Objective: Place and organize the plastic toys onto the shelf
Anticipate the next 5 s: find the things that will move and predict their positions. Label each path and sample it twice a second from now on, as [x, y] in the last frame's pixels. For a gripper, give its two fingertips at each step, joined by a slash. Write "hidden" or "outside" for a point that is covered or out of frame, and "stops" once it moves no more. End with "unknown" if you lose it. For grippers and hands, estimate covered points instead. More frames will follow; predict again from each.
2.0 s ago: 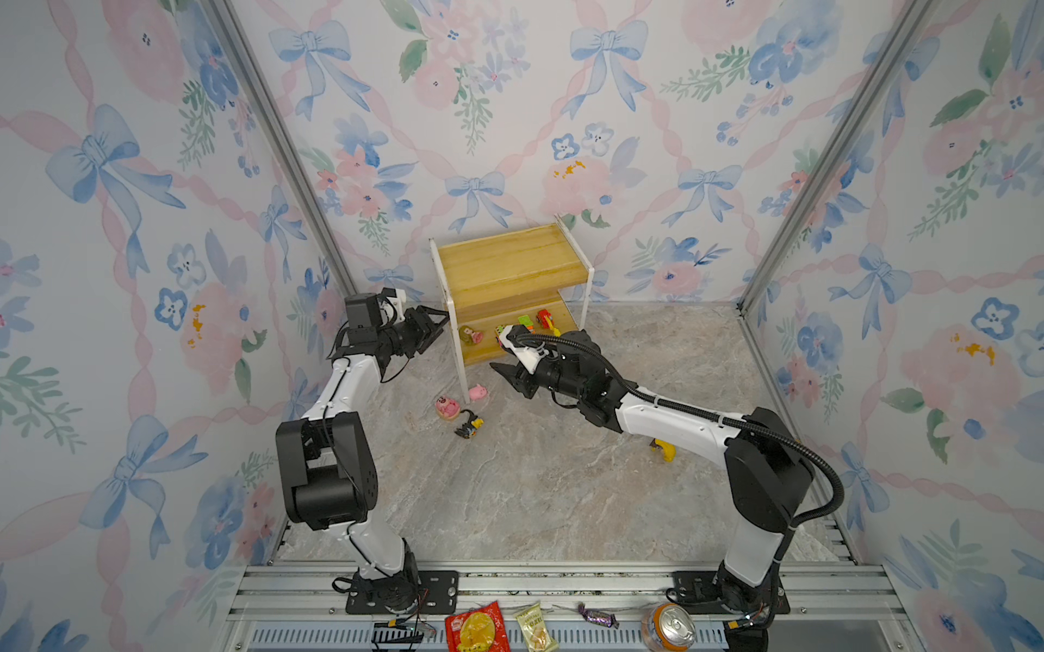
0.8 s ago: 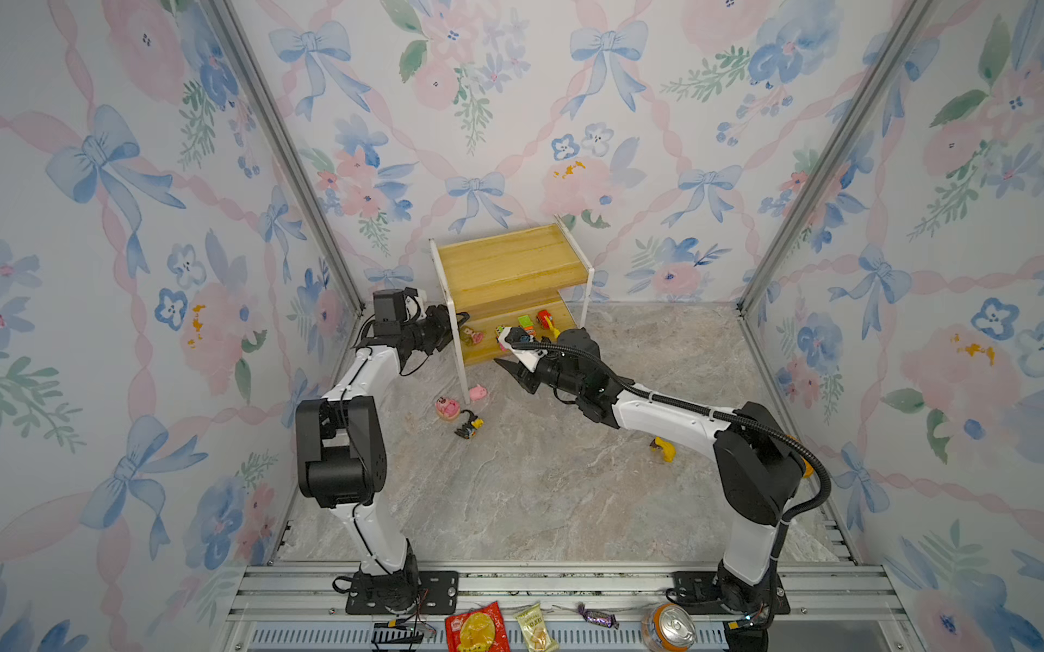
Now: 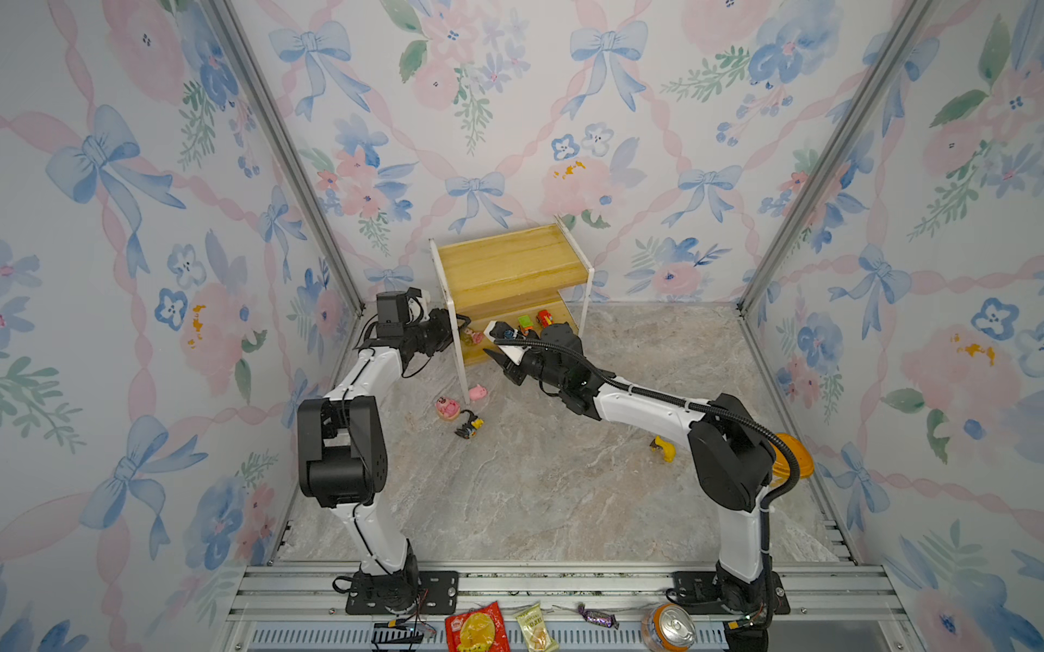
robot's right gripper: [483, 351]/[492, 337] [479, 351]/[488, 337] [482, 353]/[490, 340] [481, 349]/[490, 336] [473, 348]/[484, 331] [466, 345]/[480, 321] [465, 350]/[477, 327] [463, 344]/[474, 323] [465, 339]/[473, 325] stops

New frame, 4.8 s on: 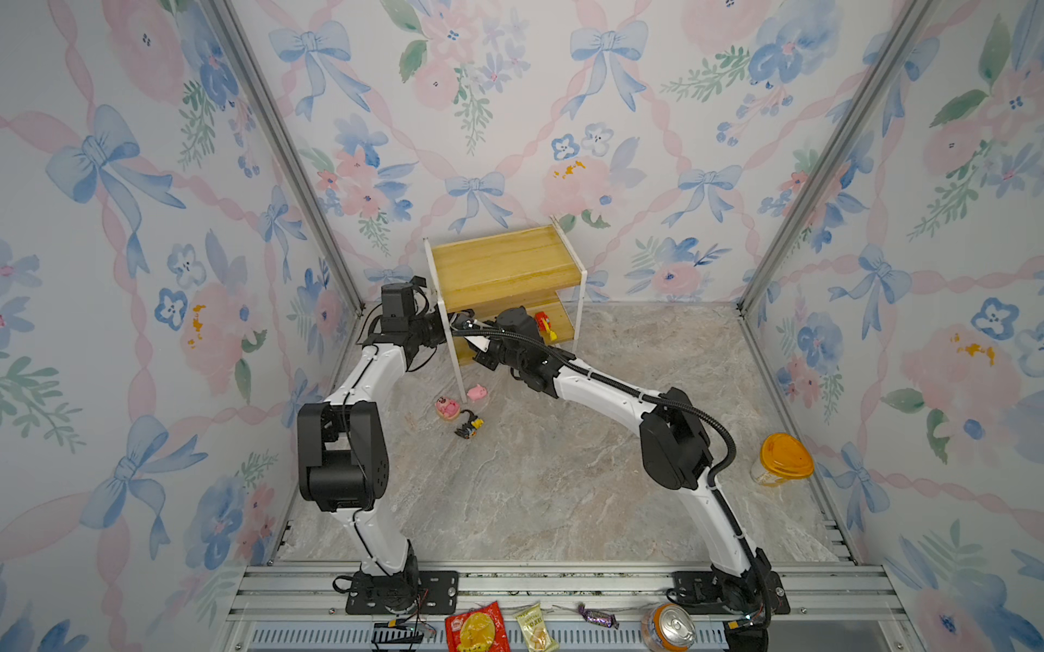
robot's left gripper: [466, 319]/[473, 312] [463, 320]/[471, 313] [459, 320]/[467, 312] [456, 320]/[466, 311] [457, 322]/[473, 310] [462, 323]/[482, 314] [468, 322]/[490, 318] [472, 320]/[496, 317] [471, 319]/[493, 317] [465, 317]/[485, 315] [462, 316]/[480, 315]
robot's right gripper: [463, 337]/[467, 329] [463, 333]/[465, 330] [461, 341]/[462, 340] [463, 351]/[465, 348] [507, 355]/[518, 341] [502, 350]/[517, 333] stops

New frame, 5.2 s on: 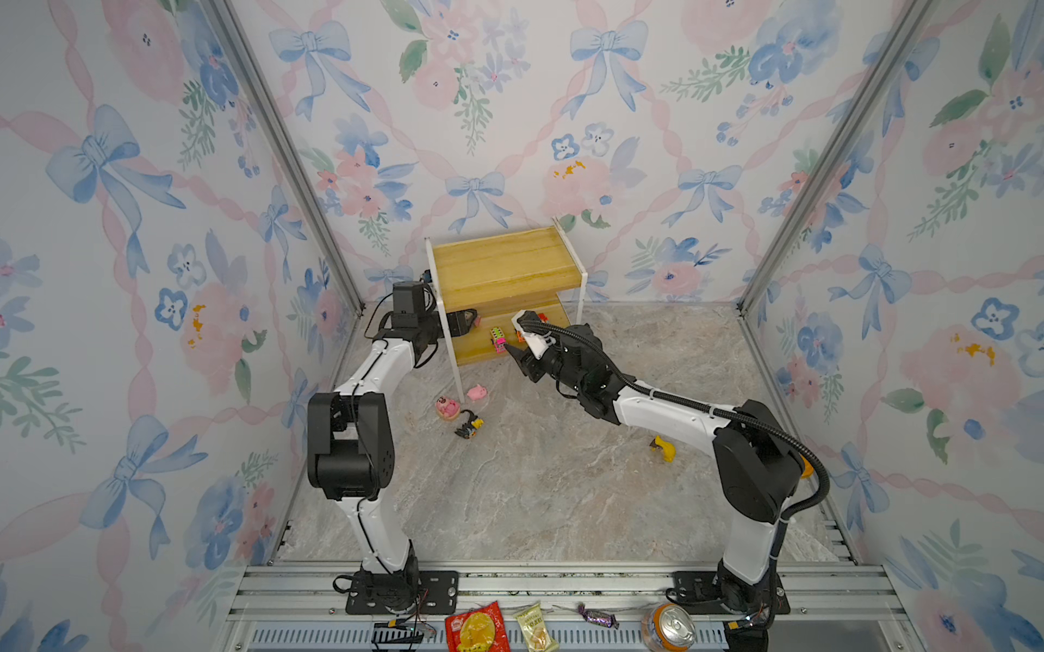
pink figure toy on olive-brown base: [471, 318] [457, 319] [439, 333] [441, 357] [443, 362] hidden hidden hidden hidden hidden hidden
robot's left gripper: [459, 316]/[475, 314] [446, 317]/[460, 313] [420, 327]/[435, 320] [402, 357]/[419, 347] [405, 380]/[432, 362] [421, 359]/[449, 350] [436, 365]/[453, 362] [420, 366]/[435, 361] [421, 389]/[438, 383] [537, 435]/[555, 443] [560, 452]/[572, 466]
robot's right gripper: [506, 345]/[523, 328] [506, 345]/[523, 328] [508, 342]/[526, 326] [516, 347]/[535, 332] [536, 376]/[554, 361] [540, 385]/[559, 370] [541, 385]/[559, 371] [541, 385]/[559, 371] [546, 383]/[565, 370] [607, 372]/[629, 369] [631, 397]/[654, 396]

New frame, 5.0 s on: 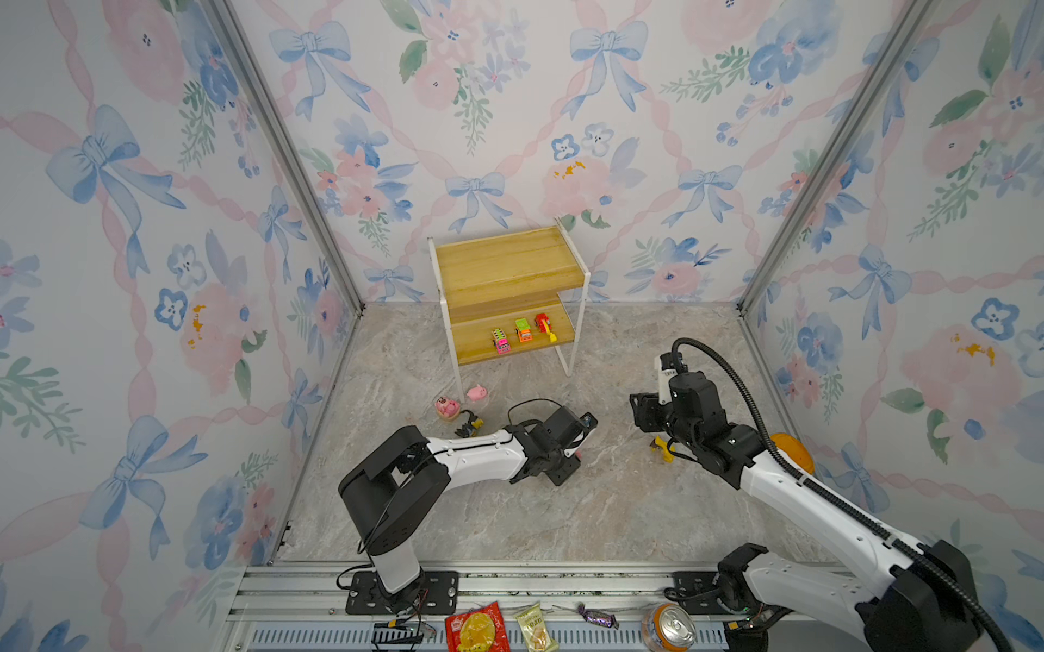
robot's left gripper: [560, 452]/[572, 466] [530, 388]/[564, 410] [490, 385]/[524, 386] [470, 385]/[500, 382] [467, 383]/[496, 380] [464, 382]/[493, 377] [462, 381]/[490, 376] [461, 381]/[489, 375] [452, 393]/[483, 387] [413, 435]/[445, 410] [419, 420]/[445, 392]
robot's right gripper: [631, 397]/[654, 396] [608, 410]/[632, 399] [565, 460]/[574, 429] [561, 471]/[561, 440] [563, 478]/[561, 450] [559, 466]/[557, 444] [553, 453]/[555, 441] [553, 448]/[558, 444] [545, 432]/[565, 423] [562, 426]/[584, 420] [585, 434]/[607, 428]

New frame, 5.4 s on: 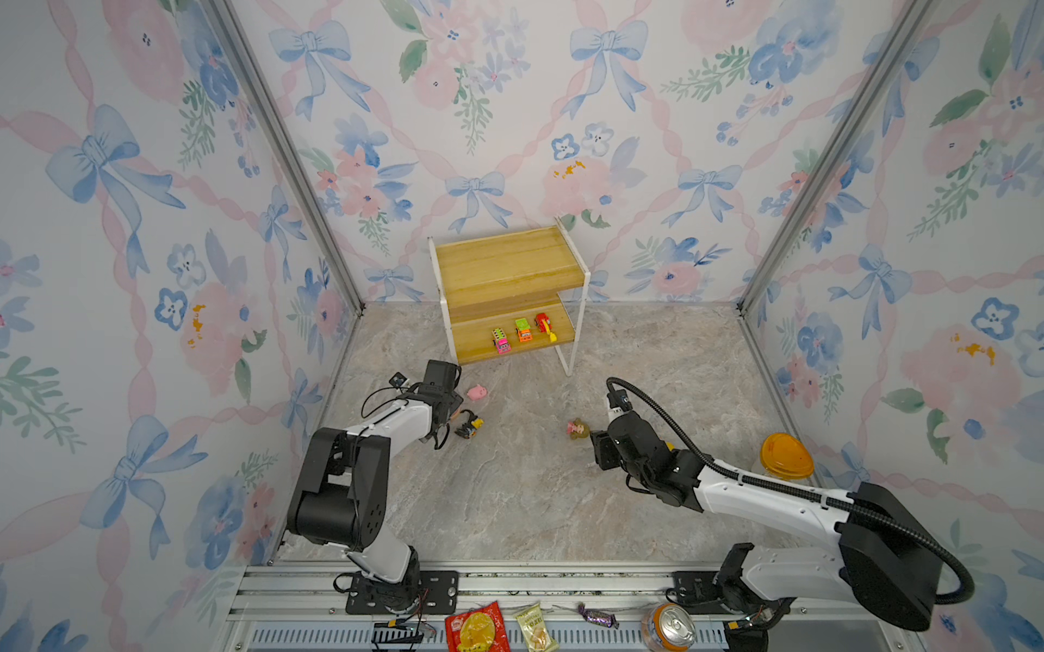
pink cake-shaped toy: [452, 414] [458, 419] [458, 437] [456, 437] [454, 437] [452, 437] [452, 437] [452, 437] [455, 419] [458, 397] [479, 376]
black and yellow figurine: [468, 424] [468, 424] [473, 429] hidden hidden hidden hidden hidden hidden [493, 425] [493, 425]
robot's left gripper: [422, 426]/[446, 400] [427, 424]/[448, 403] [428, 444]/[453, 425] [398, 419]/[429, 393] [398, 425]/[429, 399] [397, 423]/[425, 396] [390, 422]/[417, 393] stops
robot's right gripper: [591, 434]/[614, 429] [591, 433]/[613, 428] [580, 437]/[602, 430] [492, 440]/[504, 418] [457, 457]/[463, 427] [444, 453]/[448, 423] [449, 449]/[454, 419] [454, 450]/[457, 425] [453, 443]/[457, 425] [455, 408]/[466, 393] [478, 382]/[493, 370]

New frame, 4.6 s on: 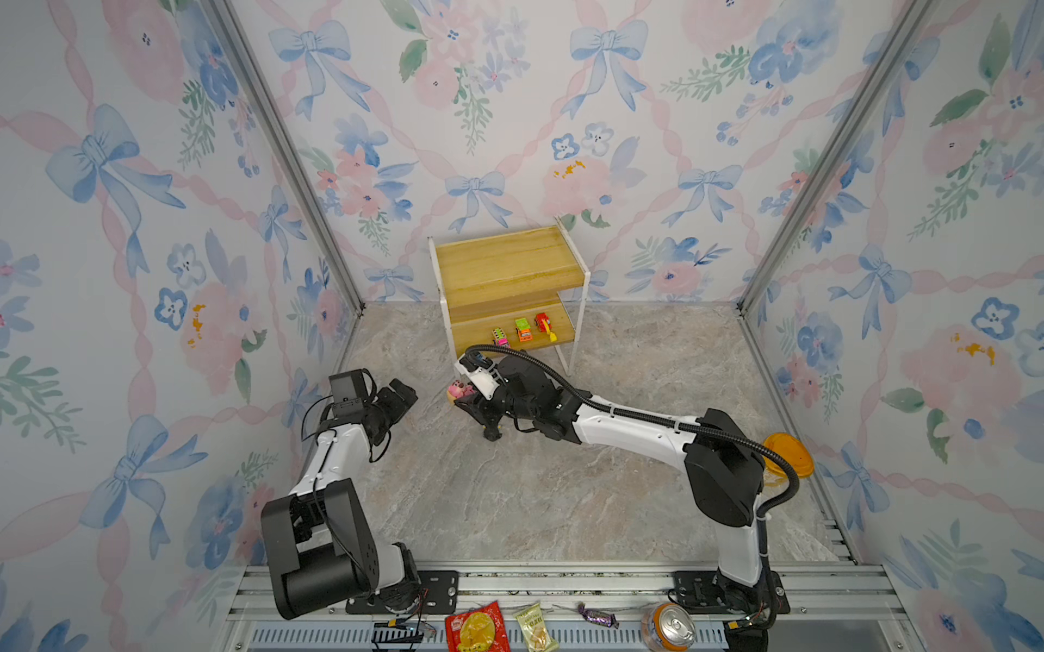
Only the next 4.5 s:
pink cake-shaped toy: [458, 393] [485, 372] [483, 342] [476, 338] hidden hidden [468, 344] stops
robot's left gripper: [388, 422]/[413, 392] [390, 423]/[414, 393] [392, 422]/[416, 392] [394, 422]/[417, 392] [395, 421]/[417, 390] [395, 420]/[417, 390] [395, 420]/[417, 390] [398, 426]/[421, 396] [437, 411]/[472, 395] [521, 402]/[561, 419]
robot's right gripper: [456, 401]/[468, 386] [482, 378]/[499, 367] [476, 349]/[495, 341] [467, 348]/[486, 340] [459, 351]/[477, 343] [455, 347]/[476, 337] [455, 348]/[484, 335] [495, 376]/[525, 362] [558, 432]/[587, 422] [627, 413]/[655, 424]

